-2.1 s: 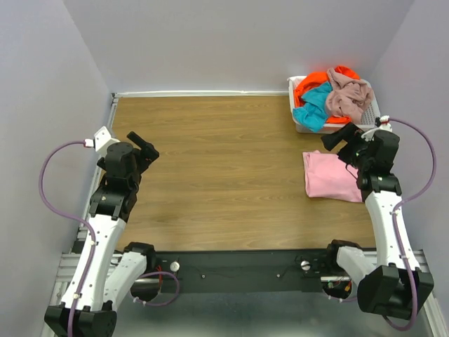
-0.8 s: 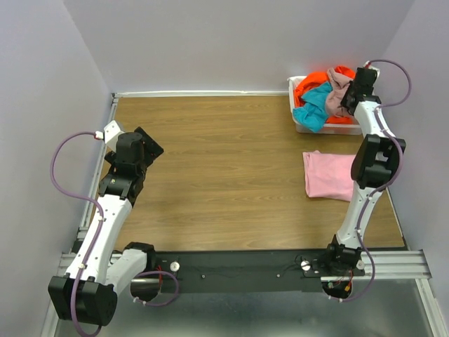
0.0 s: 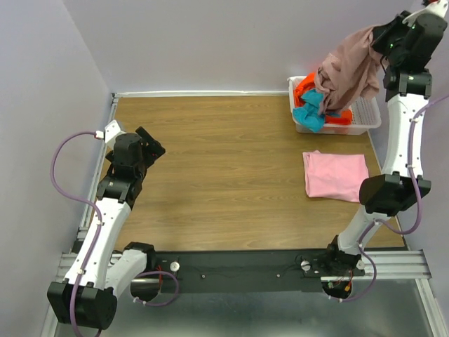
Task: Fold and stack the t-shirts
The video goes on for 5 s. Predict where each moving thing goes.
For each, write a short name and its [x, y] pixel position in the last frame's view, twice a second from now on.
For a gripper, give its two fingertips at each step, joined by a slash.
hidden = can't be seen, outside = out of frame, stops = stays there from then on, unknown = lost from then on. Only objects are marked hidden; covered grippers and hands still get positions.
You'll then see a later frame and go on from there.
dusty pink printed t-shirt: [349, 69] [291, 72] [222, 133] [224, 169] [226, 169] [226, 169] [227, 169] [221, 149] [217, 157] [214, 161] [218, 148]
robot's left gripper: [138, 158]/[157, 143] [140, 157]/[160, 142] [133, 160]/[153, 145] [144, 172]/[163, 158] [153, 188]/[171, 174] [157, 187]/[172, 175] [165, 170]/[165, 170] [140, 125]/[140, 125] [76, 113]/[76, 113] [129, 105]/[131, 103] [125, 140]/[142, 125]
robot's right gripper: [375, 29]/[375, 29] [283, 20]/[283, 20] [247, 46]/[247, 46] [280, 143]/[288, 145] [278, 145]/[300, 149] [268, 137]/[290, 134] [271, 146]/[273, 146] [288, 120]/[288, 120] [312, 117]/[312, 116] [273, 107]/[274, 107] [256, 125]/[278, 124]

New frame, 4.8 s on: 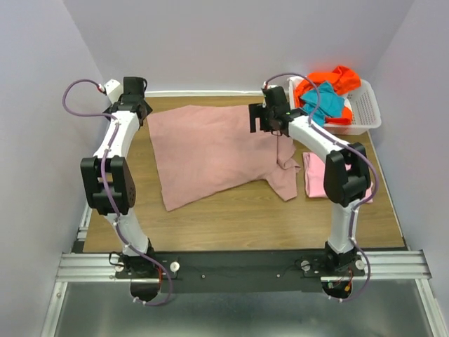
dusty pink printed t-shirt: [217, 150] [220, 144] [220, 144] [220, 144] [220, 144] [217, 146] [209, 150] [207, 151] [203, 143] [189, 142] [201, 147]
robot's left gripper: [123, 129]/[139, 114] [162, 162]/[182, 151] [175, 183]/[194, 173] [164, 208]/[180, 193] [164, 195]/[168, 191] [158, 191]/[158, 191] [133, 179]/[133, 179] [136, 181]/[136, 181] [131, 159]/[131, 159] [76, 100]/[76, 100] [66, 80]/[66, 80]
robot's right gripper: [251, 127]/[272, 125] [268, 148]/[290, 150] [269, 176]/[290, 179] [277, 176]/[298, 181] [278, 177]/[300, 183] [281, 181]/[302, 186] [269, 191]/[290, 193] [256, 201]/[266, 201] [263, 175]/[263, 175] [300, 101]/[300, 101] [333, 66]/[333, 66]

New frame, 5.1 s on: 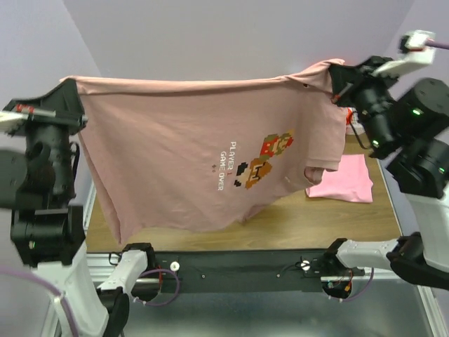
dusty pink printed t-shirt: [203, 147] [209, 122] [207, 60] [213, 97] [219, 134] [218, 153] [209, 158] [203, 160] stops
robot's left gripper: [70, 76]/[70, 76] [113, 34]/[113, 34] [92, 59]/[92, 59] [114, 177]/[126, 155] [124, 168]/[139, 148] [157, 170]/[174, 158] [138, 175]/[153, 160] [123, 181]/[138, 165] [130, 173]/[146, 158] [134, 173]/[150, 158] [134, 178]/[150, 164]
robot's right gripper: [330, 64]/[330, 64] [290, 41]/[290, 41] [307, 58]/[307, 58] [260, 183]/[275, 180] [263, 176]/[284, 176] [256, 177]/[278, 177] [232, 188]/[253, 185] [246, 163]/[268, 164] [283, 165]/[292, 167] [277, 165]/[286, 167] [279, 164]/[279, 164]

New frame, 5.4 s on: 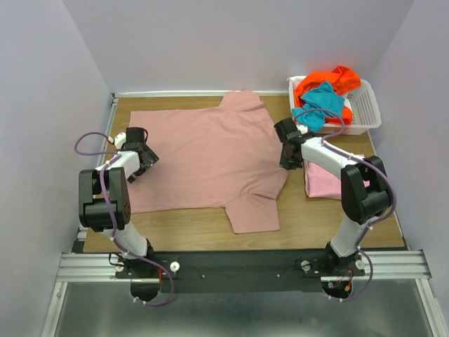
dusty pink printed t-shirt: [206, 161] [206, 161] [206, 161] [214, 157] [216, 154] [216, 154] [216, 154] [216, 154] [216, 154] [216, 155] [216, 159]
robot's left gripper: [134, 177]/[150, 163] [132, 171]/[149, 157] [132, 152]/[150, 140] [144, 148]/[162, 138] [144, 141]/[162, 131] [128, 188]/[143, 169] [129, 206]/[140, 188] [133, 191]/[134, 191] [134, 191]/[134, 191] [134, 193]/[134, 193] [133, 196]/[133, 196]
robot's right gripper: [289, 168]/[289, 168] [276, 158]/[298, 162] [254, 146]/[275, 149] [261, 136]/[281, 140] [260, 131]/[280, 134] [261, 135]/[281, 138] [273, 148]/[293, 152] [275, 155]/[295, 160] [252, 205]/[272, 201] [257, 221]/[275, 218] [271, 231]/[271, 231]

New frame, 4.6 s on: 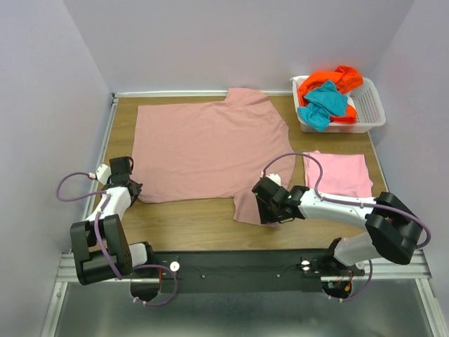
dusty pink printed t-shirt: [216, 155] [217, 160] [218, 163] [218, 154] [218, 147] stops
robot's left gripper: [134, 193]/[134, 193] [132, 196]/[132, 196] [132, 195]/[132, 195] [131, 182]/[131, 182] [135, 170]/[135, 170] [139, 163]/[139, 163] [140, 157]/[140, 157] [131, 157]/[142, 141] [151, 167]/[167, 152] [150, 172]/[167, 158] [149, 172]/[166, 158]
robot's right gripper: [262, 220]/[273, 218] [273, 236]/[273, 236] [269, 218]/[269, 218] [275, 182]/[275, 182] [279, 160]/[279, 160] [279, 150]/[279, 150] [281, 148]/[281, 148] [268, 142]/[289, 144] [250, 164]/[269, 166] [251, 167]/[263, 168] [258, 166]/[258, 166]

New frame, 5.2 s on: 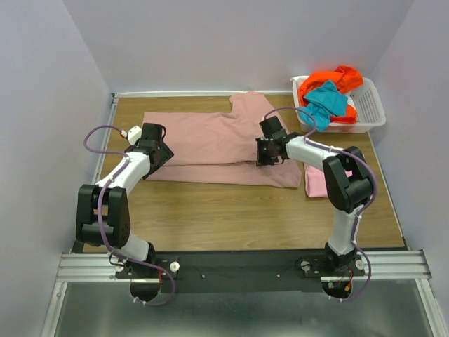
robot's left gripper: [148, 172]/[165, 158] [147, 171]/[165, 158] [146, 171]/[164, 158] [148, 170]/[166, 157] [151, 165]/[168, 153] [151, 156]/[167, 144] [151, 137]/[166, 125] [141, 144]/[158, 130] [166, 154]/[184, 143] [170, 132]/[187, 122] [151, 161]/[169, 149]
robot's right gripper: [257, 165]/[257, 165] [253, 149]/[253, 149] [247, 137]/[252, 135] [251, 144]/[272, 142] [262, 178]/[284, 178] [264, 180]/[285, 180] [264, 180]/[285, 180] [264, 180]/[285, 180] [264, 180]/[285, 180] [265, 183]/[286, 183] [266, 179]/[287, 179]

